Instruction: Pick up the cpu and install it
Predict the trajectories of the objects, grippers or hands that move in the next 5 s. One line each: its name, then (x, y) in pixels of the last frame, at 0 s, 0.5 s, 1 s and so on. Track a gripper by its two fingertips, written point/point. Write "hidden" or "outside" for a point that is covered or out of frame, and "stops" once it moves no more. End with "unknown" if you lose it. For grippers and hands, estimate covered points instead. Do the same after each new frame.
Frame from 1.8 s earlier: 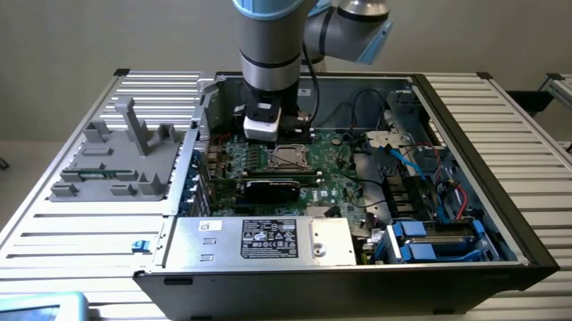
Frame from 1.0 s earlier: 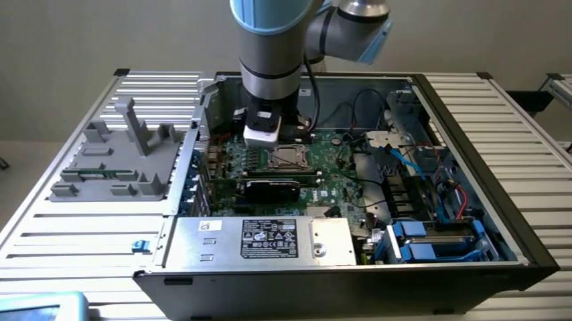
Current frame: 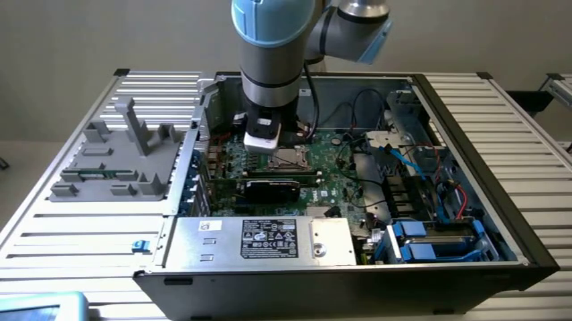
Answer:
gripper: (270, 151)/(271, 151) (270, 151)/(271, 151) (270, 152)/(270, 152) (269, 154)/(270, 154) (269, 156)/(270, 156) (268, 156)/(269, 156) (267, 157)/(268, 157) (267, 157)/(268, 157) (267, 159)/(267, 159) (265, 161)/(266, 161) (264, 163)/(265, 163)

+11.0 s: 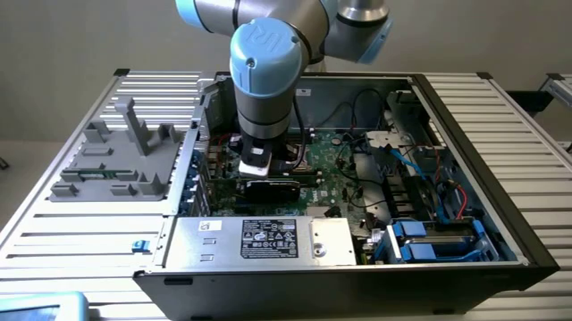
gripper: (263, 167)/(264, 167) (263, 167)/(264, 167) (263, 167)/(264, 167) (263, 167)/(263, 167) (263, 167)/(263, 167) (263, 168)/(263, 168) (262, 164)/(263, 164) (262, 156)/(263, 156) (265, 148)/(266, 148) (271, 139)/(272, 139) (278, 135)/(279, 135)

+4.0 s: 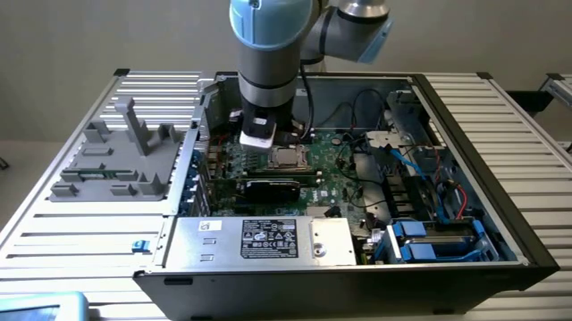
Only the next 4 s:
gripper: (265, 148)/(266, 148) (271, 139)/(272, 139) (278, 135)/(279, 135) (280, 135)/(280, 135) (280, 135)/(280, 135) (280, 138)/(280, 138) (280, 142)/(281, 142) stops

